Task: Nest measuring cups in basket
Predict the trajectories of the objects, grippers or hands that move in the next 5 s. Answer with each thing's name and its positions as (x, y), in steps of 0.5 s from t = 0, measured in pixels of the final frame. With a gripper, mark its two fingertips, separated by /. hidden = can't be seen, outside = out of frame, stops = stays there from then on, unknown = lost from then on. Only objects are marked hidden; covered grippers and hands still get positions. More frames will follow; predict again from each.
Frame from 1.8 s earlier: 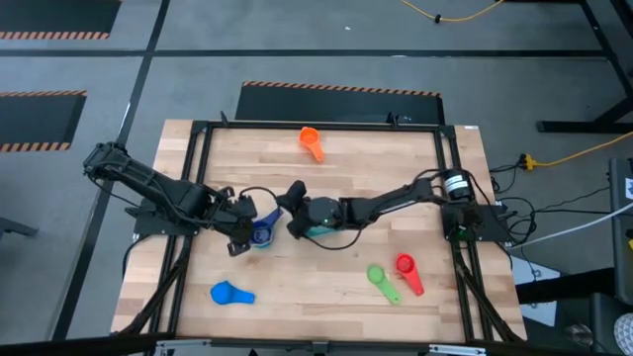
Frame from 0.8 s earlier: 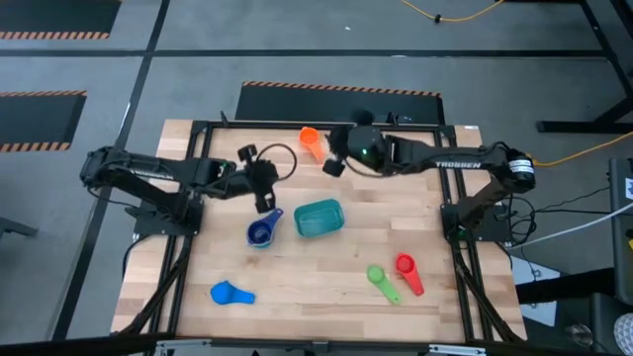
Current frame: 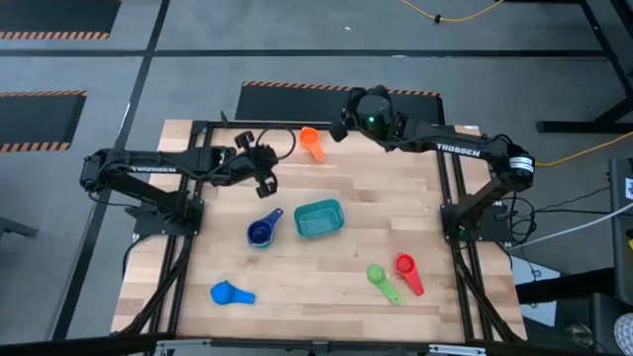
robot's left gripper: (272, 155)/(275, 162) (271, 153)/(274, 160) (271, 153)/(274, 160) (271, 154)/(274, 161) (271, 154)/(274, 161) (272, 153)/(275, 160) (284, 155)/(286, 162) (308, 140)/(311, 146) (301, 129)/(306, 132) (299, 130)/(303, 132) (301, 136)/(305, 138)
robot's right gripper: (340, 102)/(345, 99) (339, 103)/(347, 98) (330, 129)/(336, 127) (323, 138)/(328, 137) (318, 149)/(322, 148) (315, 155)/(319, 155) (314, 154)/(318, 153) (319, 144)/(322, 145) (319, 141)/(322, 140) (316, 145)/(319, 144) (316, 145)/(318, 144)

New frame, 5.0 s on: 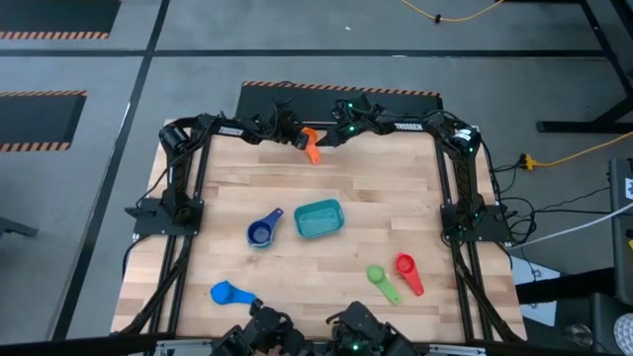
orange measuring cup: (310, 143) (307, 143) (308, 140) (302, 122) (300, 112) (307, 116) stops
robot's left gripper: (301, 136)/(305, 138) (301, 135)/(302, 136) (304, 132)/(304, 132) (303, 109)/(303, 109) (292, 94)/(292, 95) (301, 98)/(301, 98) stops
robot's right gripper: (316, 145)/(318, 144) (317, 138)/(318, 135) (341, 129)/(345, 121) (339, 156)/(342, 148) (320, 161)/(322, 151) (316, 155)/(319, 145) (315, 158)/(318, 146) (312, 156)/(316, 144) (303, 146)/(307, 135) (307, 137)/(307, 137) (305, 140)/(306, 140)

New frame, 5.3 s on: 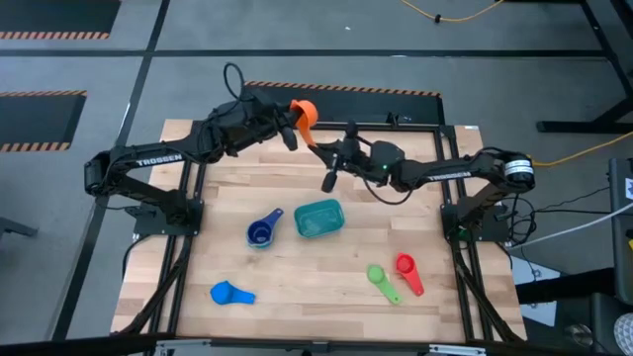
orange measuring cup: (305, 119) (315, 125) (340, 125) (332, 151) (324, 178) (321, 184) (318, 190) (317, 195) (317, 200) (312, 208) (290, 215)
robot's left gripper: (303, 104)/(306, 108) (300, 119)/(304, 123) (300, 138)/(303, 143) (306, 178)/(304, 185) (307, 195)/(304, 201) (307, 194)/(304, 200) (308, 196)/(304, 201) (306, 198)/(306, 198) (305, 204)/(305, 204) (302, 229)/(302, 229) (277, 237)/(277, 237)
robot's right gripper: (308, 144)/(308, 144) (329, 144)/(330, 144) (351, 144)/(351, 144) (351, 164)/(351, 164) (343, 183)/(343, 183) (336, 192)/(336, 192) (335, 195)/(335, 195) (334, 193)/(334, 193) (331, 193)/(331, 193) (335, 173)/(334, 172) (341, 144)/(341, 143)

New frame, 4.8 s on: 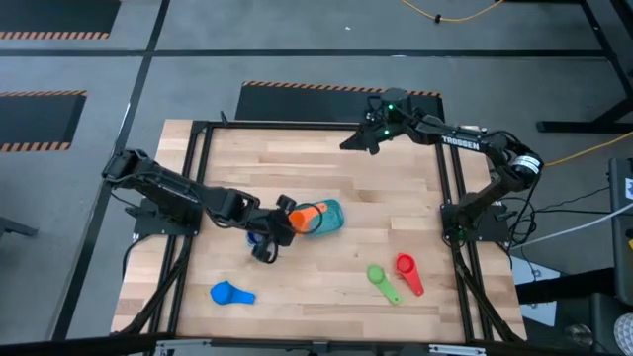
orange measuring cup: (306, 217) (267, 214) (265, 217) (264, 219) (263, 220) (262, 223) stops
robot's left gripper: (293, 234)/(293, 235) (260, 236)/(260, 236) (257, 241)/(257, 241) (257, 241)/(257, 241) (256, 240)/(255, 241) (257, 237)/(255, 244) (269, 222)/(267, 228) (285, 203)/(284, 210) (284, 211)/(283, 217) (267, 263)/(267, 269) (264, 267)/(264, 274)
robot's right gripper: (340, 148)/(340, 147) (337, 154)/(337, 152) (333, 164)/(333, 162) (333, 164)/(333, 162) (333, 164)/(333, 162) (333, 164)/(333, 162) (331, 175)/(331, 173) (363, 206)/(365, 204) (383, 223)/(385, 219) (378, 226)/(379, 222) (376, 227)/(377, 222)

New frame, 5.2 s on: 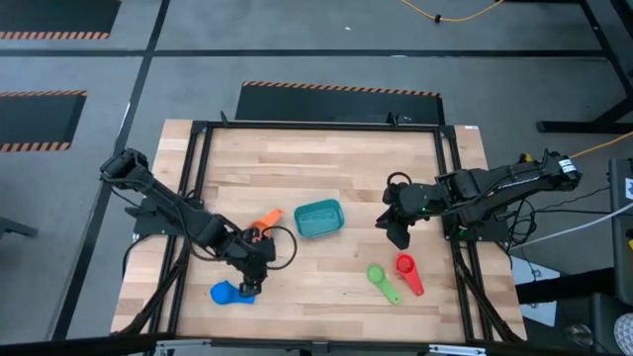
robot's left gripper: (266, 267)/(266, 276) (255, 283)/(255, 293) (248, 289)/(247, 300) (250, 287)/(249, 298) (250, 288)/(249, 301) (251, 287)/(249, 303) (249, 287)/(249, 303) (248, 291)/(247, 307) (251, 288)/(250, 304) stops

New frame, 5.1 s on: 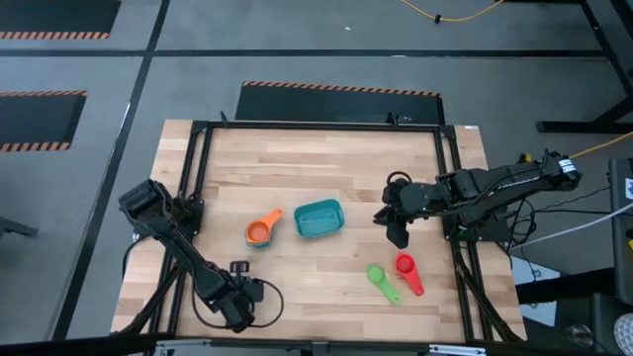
bright blue measuring cup: hidden hidden hidden hidden hidden (304, 258) (305, 258) (306, 258) (307, 257) (310, 261) (299, 245)
robot's left gripper: (252, 291)/(251, 301) (275, 290)/(273, 299) (284, 266)/(280, 275) (303, 256)/(299, 265) (319, 257)/(315, 265) (326, 264)/(321, 272) (326, 265)/(321, 273) (326, 264)/(322, 272) (325, 261)/(321, 269) (306, 251)/(303, 259) (262, 231)/(259, 241)
robot's right gripper: (374, 222)/(375, 218) (362, 223)/(362, 218) (344, 244)/(343, 239) (332, 271)/(330, 266) (327, 265)/(325, 260) (325, 266)/(323, 260) (322, 266)/(321, 264) (322, 267)/(322, 267) (322, 266)/(322, 266) (323, 269)/(323, 269) (313, 252)/(313, 252)

